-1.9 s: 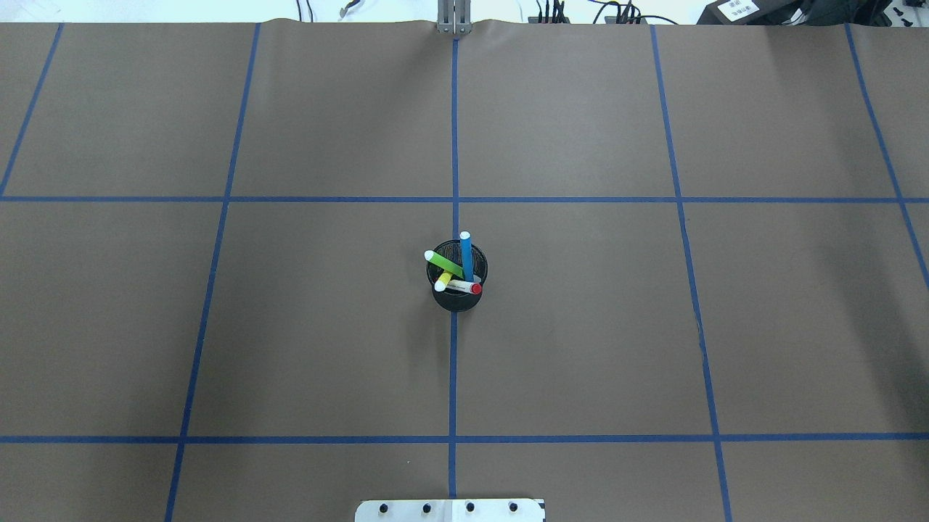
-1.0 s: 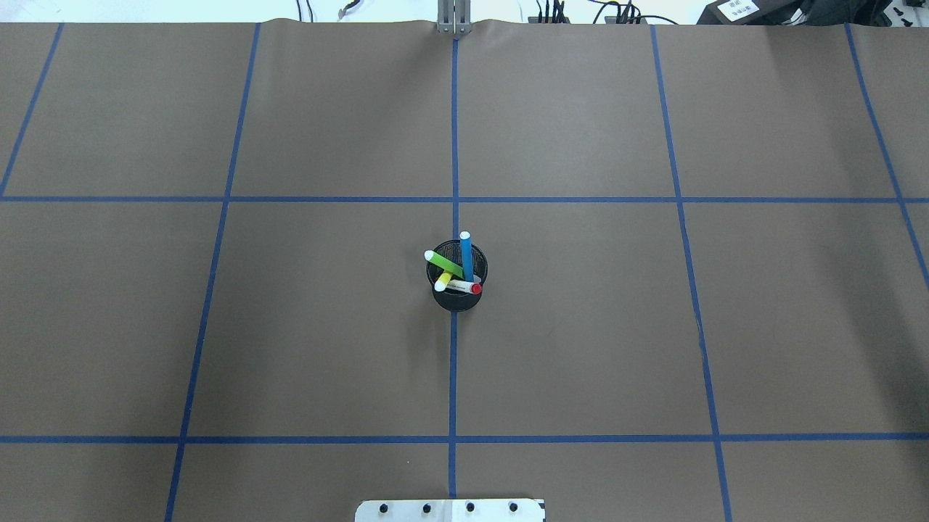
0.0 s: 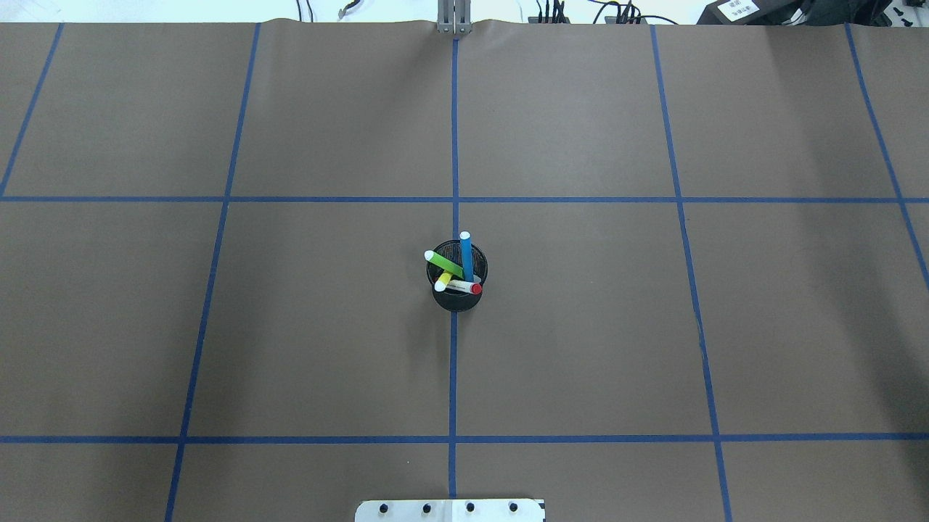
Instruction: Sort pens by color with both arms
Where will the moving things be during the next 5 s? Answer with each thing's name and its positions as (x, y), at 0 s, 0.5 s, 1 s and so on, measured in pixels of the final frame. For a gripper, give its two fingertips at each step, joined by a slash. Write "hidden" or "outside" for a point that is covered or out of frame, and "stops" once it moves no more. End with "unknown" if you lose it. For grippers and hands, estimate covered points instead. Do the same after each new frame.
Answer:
robot's right gripper: outside (778, 194)/(829, 208) (585, 198)/(642, 217) (486, 232)/(541, 240) (455, 223)/(501, 231) (447, 219)/(490, 226) (453, 233)/(490, 238) (451, 241)/(484, 245) (450, 241)/(478, 244) (455, 241)/(476, 243) (462, 234)/(473, 235)

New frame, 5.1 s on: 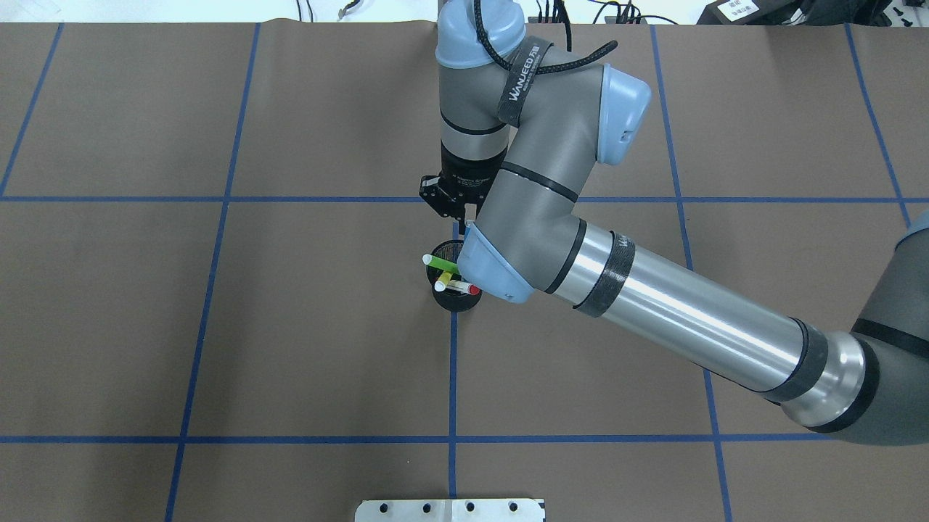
blue pen: (469, 239) (504, 187) (538, 135) (565, 96) hidden hidden hidden hidden hidden (524, 138) (524, 138)
robot's right gripper: (464, 230)/(476, 231) (480, 192)/(492, 193) (530, 96)/(543, 97) (570, 66)/(582, 67) (550, 54)/(561, 55) (544, 73)/(554, 73) (546, 82)/(556, 83) (540, 89)/(550, 89) (530, 96)/(540, 96) (508, 107)/(538, 107) (517, 113)/(568, 116)

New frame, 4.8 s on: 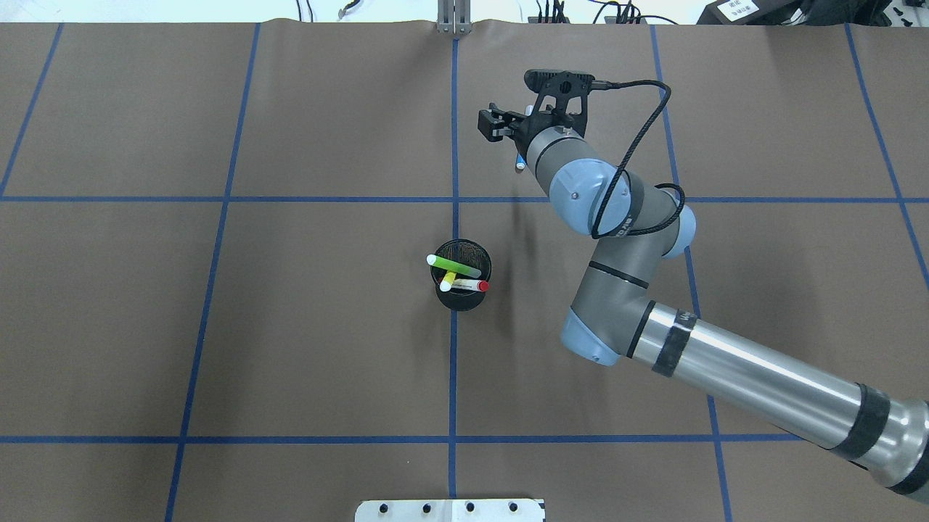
robot's left gripper: outside outside/(11, 179) (149, 192)/(206, 163) (283, 223)/(348, 198) (377, 216)/(443, 196) (450, 226)/(510, 212) (458, 256)/(511, 245) (459, 279)/(510, 269) (461, 285)/(500, 278) (467, 289)/(490, 284) (473, 287)/(483, 285)
robot's right gripper: (498, 109)/(547, 111) (584, 106)/(637, 113) (699, 111)/(754, 118) (758, 116)/(811, 125) (784, 123)/(836, 132) (792, 132)/(843, 141) stops

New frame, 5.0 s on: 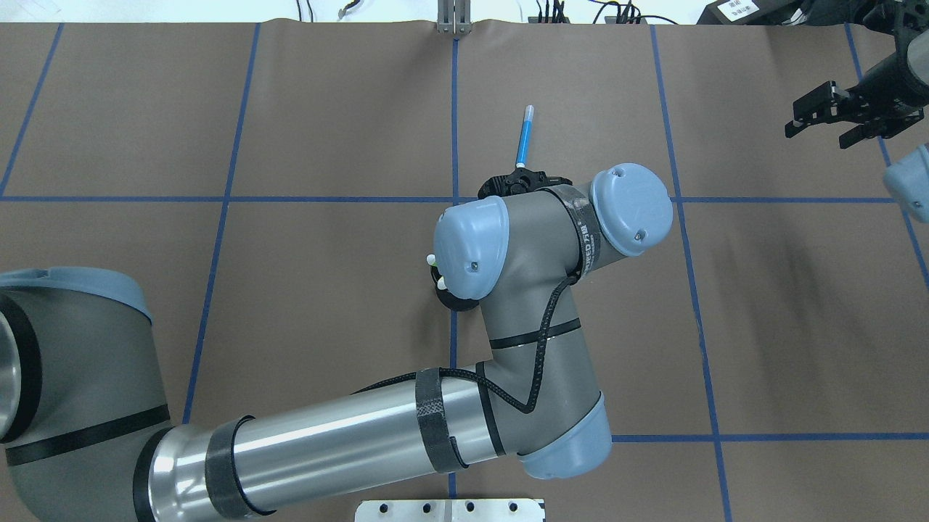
robot's left gripper: (473, 287)/(483, 285) (474, 281)/(485, 279) (482, 284)/(494, 282) (484, 211)/(496, 209) (477, 126)/(488, 124) (458, 108)/(468, 107) (464, 109)/(474, 108) (477, 123)/(488, 122) (465, 127)/(512, 122) (399, 123)/(453, 115) (242, 136)/(297, 136)
robot's right gripper: (788, 133)/(839, 143) (783, 128)/(834, 137) (780, 127)/(831, 136) (780, 127)/(830, 136) (775, 123)/(826, 132) (772, 120)/(823, 128) (772, 119)/(822, 128) (772, 121)/(823, 129) (767, 115)/(818, 123) (686, 97)/(738, 113) (562, 115)/(615, 138)

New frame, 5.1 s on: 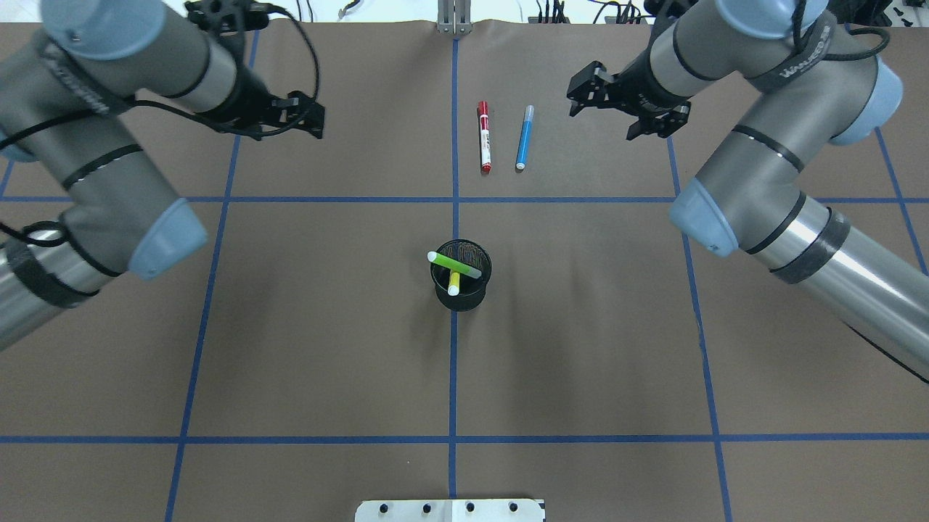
robot's left gripper: (203, 141)/(259, 143) (97, 170)/(153, 174) (66, 193)/(123, 197) stops
robot's right gripper: (538, 123)/(592, 147) (436, 183)/(496, 201) (387, 224)/(446, 224) (387, 250)/(440, 241) (407, 258)/(452, 246) (420, 256)/(454, 246) (427, 253)/(452, 245) (440, 250)/(440, 250) (438, 233)/(438, 233) (423, 240)/(460, 229) (425, 253)/(462, 242)

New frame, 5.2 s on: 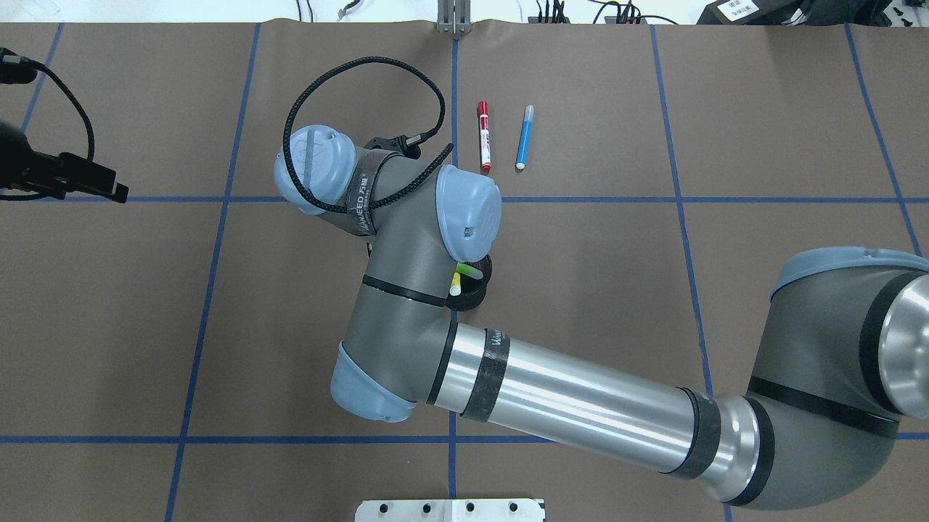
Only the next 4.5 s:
robot's right gripper: (426, 257)/(460, 247) (429, 261)/(457, 253) (438, 255)/(449, 252) (437, 234)/(449, 230) (443, 176)/(456, 173) (422, 99)/(436, 96) (422, 41)/(435, 40) (431, 47)/(442, 46) (435, 84)/(445, 82) (435, 98)/(446, 97)

